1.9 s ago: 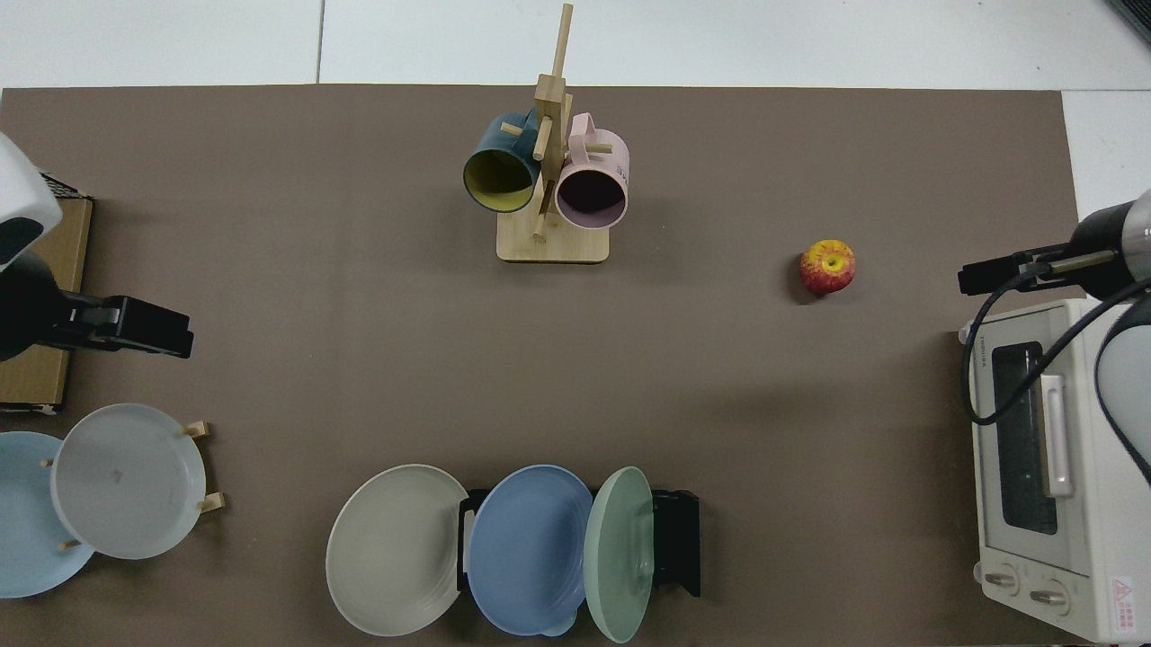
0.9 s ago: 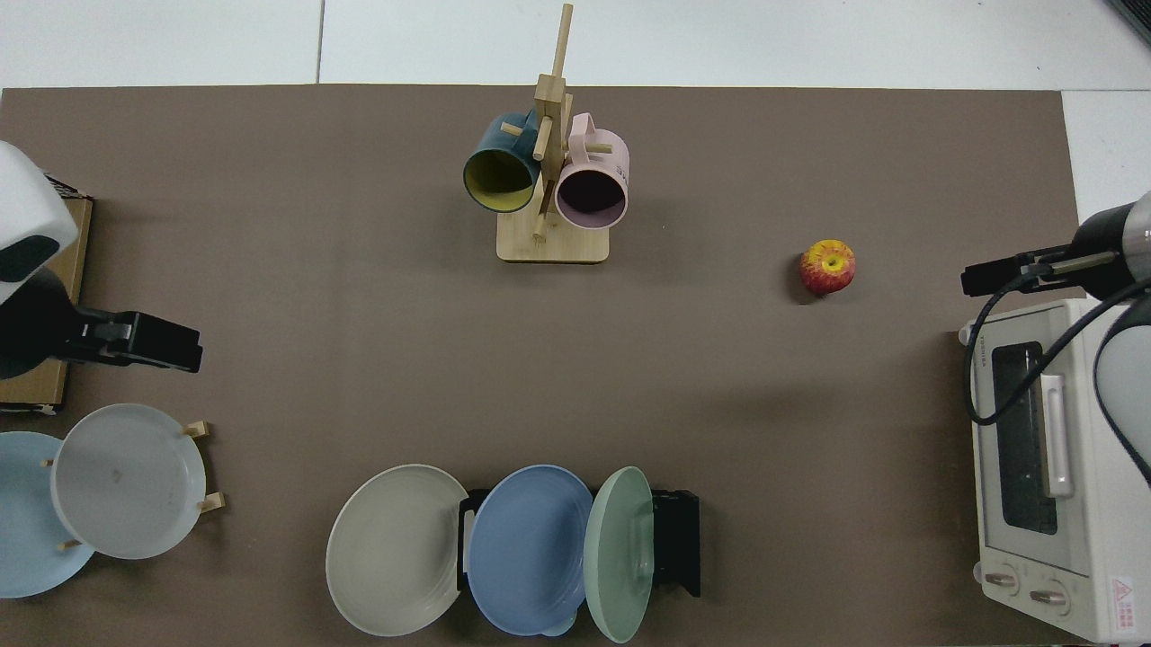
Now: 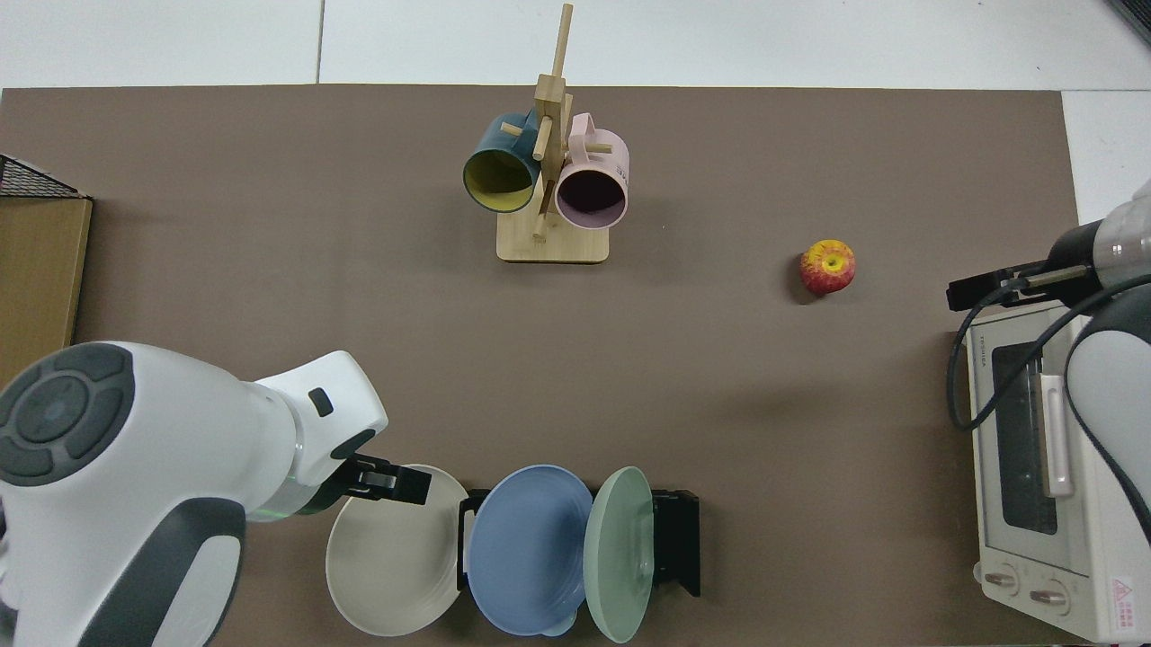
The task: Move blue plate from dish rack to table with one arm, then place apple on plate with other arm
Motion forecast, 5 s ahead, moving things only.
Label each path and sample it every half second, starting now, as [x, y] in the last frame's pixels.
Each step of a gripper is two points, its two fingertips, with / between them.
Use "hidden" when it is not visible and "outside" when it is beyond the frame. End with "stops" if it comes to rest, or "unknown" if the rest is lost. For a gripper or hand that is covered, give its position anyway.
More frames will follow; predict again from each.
blue plate: [530, 550] [530, 550] [530, 550] [532, 554] [499, 488] [474, 413] [510, 374] [548, 374] [558, 382] stops
red-yellow apple: [827, 266] [827, 266] [827, 266] [827, 266] [827, 266] [827, 266] [829, 265] [836, 251] [842, 242] [798, 262] [689, 313]
robot's left gripper: [411, 488]/[329, 472] [483, 524]/[409, 511] [514, 541]/[460, 533] [494, 542]/[487, 541] [433, 500]/[424, 500] [413, 412]/[406, 412] [464, 369]/[459, 370] [497, 371]/[491, 372] [509, 377]/[491, 377] [495, 344]/[431, 339] [411, 336]/[331, 324]
robot's right gripper: [1042, 287]/[957, 300] [1027, 286]/[944, 299] [978, 259]/[903, 272] [894, 242]/[828, 254] [872, 236]/[810, 245] [863, 246]/[803, 254] [859, 253]/[802, 264] [847, 248]/[805, 259] [867, 231]/[821, 242] [820, 250]/[772, 259] [707, 304]/[657, 307]

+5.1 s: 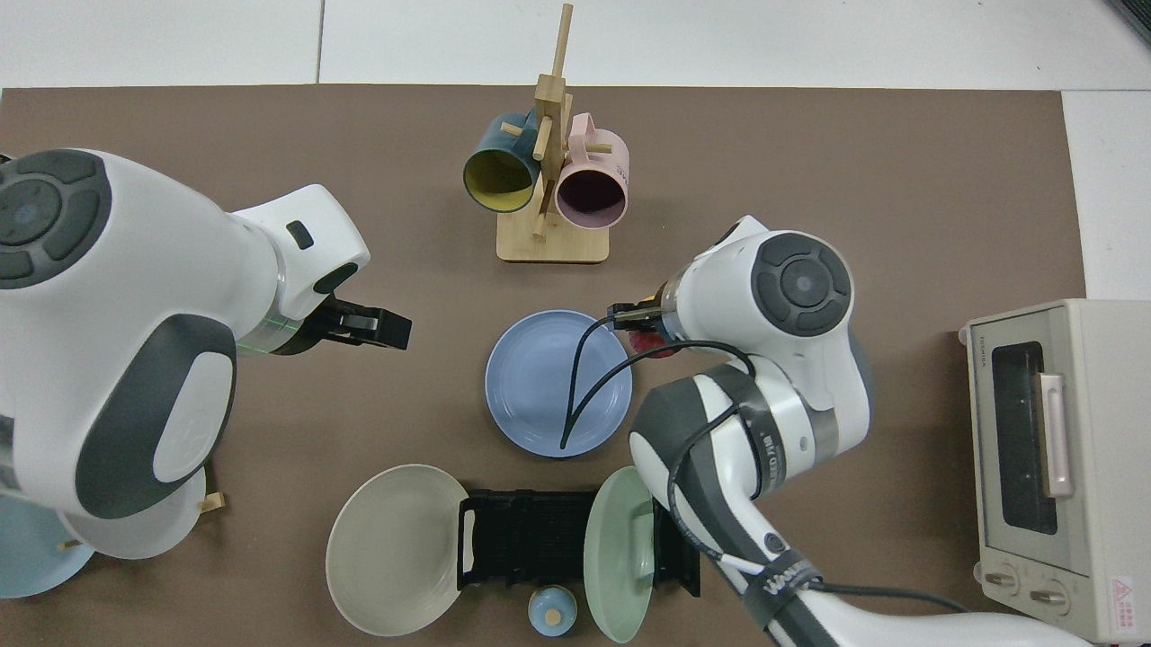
red-yellow apple: [653, 331] hidden hidden hidden hidden hidden [554, 424] stops
robot's left gripper: [394, 338]/[310, 324] [319, 360]/[222, 349] [260, 358]/[158, 347] [180, 338]/[74, 329] [173, 304]/[67, 295] [177, 305]/[71, 295] [172, 326]/[65, 316] [173, 333]/[65, 323] stops
robot's right gripper: [678, 320]/[628, 322] [599, 372]/[550, 372] [590, 378]/[542, 377] [593, 392]/[546, 391] [582, 415]/[527, 414] [598, 394]/[533, 389] [661, 332]/[589, 321] [818, 267]/[742, 270] [1001, 289]/[917, 299] [1130, 332]/[1044, 341] [1140, 324]/[1049, 336]

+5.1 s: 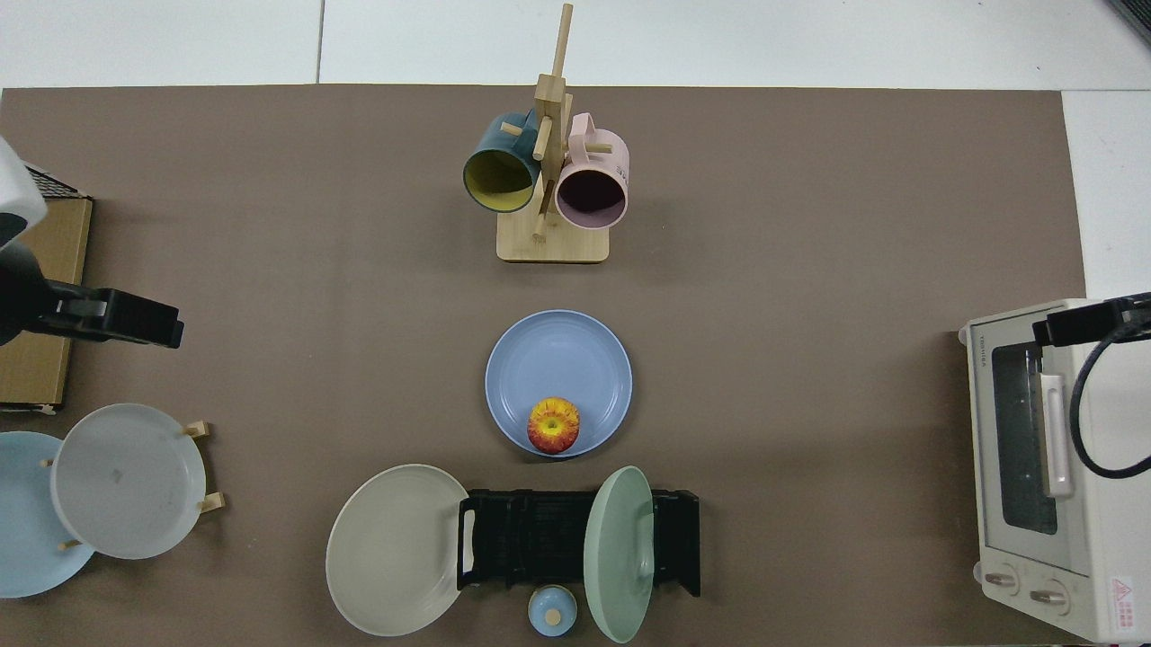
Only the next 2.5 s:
robot's right gripper: [1135, 323]/[1044, 336] [1110, 320]/[1020, 336] stops

